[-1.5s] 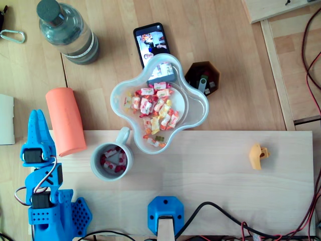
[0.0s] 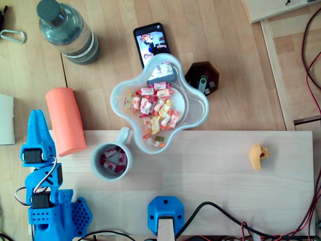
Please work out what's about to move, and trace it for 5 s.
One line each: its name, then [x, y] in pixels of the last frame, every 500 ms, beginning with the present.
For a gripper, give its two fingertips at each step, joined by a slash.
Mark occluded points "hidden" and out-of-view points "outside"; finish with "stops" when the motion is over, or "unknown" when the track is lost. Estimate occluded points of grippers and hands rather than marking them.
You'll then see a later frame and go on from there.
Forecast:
gripper: [40, 109]/[37, 109] [36, 103]/[35, 102] [75, 113]/[79, 112] [100, 110]/[107, 110] [135, 106]/[142, 107] [148, 114]/[155, 117] [148, 114]/[159, 120] [139, 106]/[154, 113] [140, 107]/[154, 115] [144, 103]/[158, 110] [143, 103]/[157, 110]

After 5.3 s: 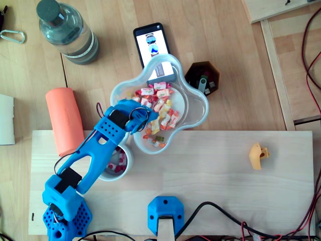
pink and white wrapped candy: [146, 107] [146, 107] [146, 107] [146, 107] [145, 107] [146, 105] [142, 104] [131, 115] [118, 131] [108, 145] [110, 145]
gripper: [142, 106]/[156, 113] [142, 105]/[156, 113] [142, 106]/[149, 110] [142, 106]/[149, 109] [142, 106]/[147, 109] [144, 102]/[150, 105] [143, 98]/[149, 101] [129, 107]/[135, 110] [112, 125]/[118, 126] [107, 136]/[112, 133] [107, 138]/[110, 136]

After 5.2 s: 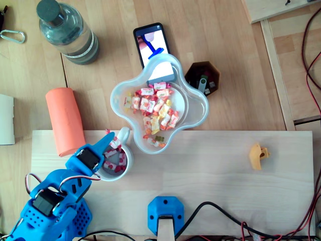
pink and white wrapped candy: [114, 142] [110, 148] [106, 154] [106, 155] [113, 161] [116, 165] [116, 164] [114, 163] stops
gripper: [111, 135]/[113, 133] [106, 142]/[109, 140] [101, 149]/[102, 148] [103, 148]/[105, 147] [114, 158]/[116, 157] [114, 159]/[116, 158] [115, 159]/[117, 158] [111, 155]/[113, 155] [112, 155]/[114, 155] [112, 155]/[114, 155] [111, 158]/[113, 157]

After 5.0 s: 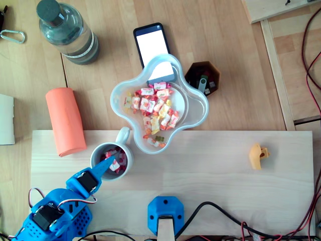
pink and white wrapped candy: [113, 164] [113, 165] [112, 165] [112, 165] [112, 165] [117, 158] stops
gripper: [111, 158]/[113, 157] [109, 160]/[112, 158] [109, 160]/[112, 158] [109, 160]/[112, 159] [109, 160]/[112, 158] [109, 160]/[114, 157] [110, 156]/[113, 155] [108, 151]/[109, 152] [96, 158]/[96, 159] [86, 138]/[86, 138] [60, 122]/[60, 122]

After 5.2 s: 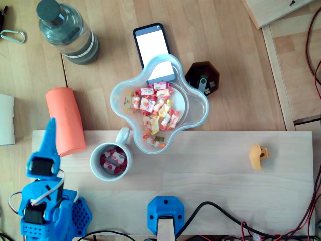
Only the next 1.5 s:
gripper: [54, 119]/[54, 119] [37, 115]/[37, 116] [36, 115]/[35, 115] [40, 111]/[40, 111]

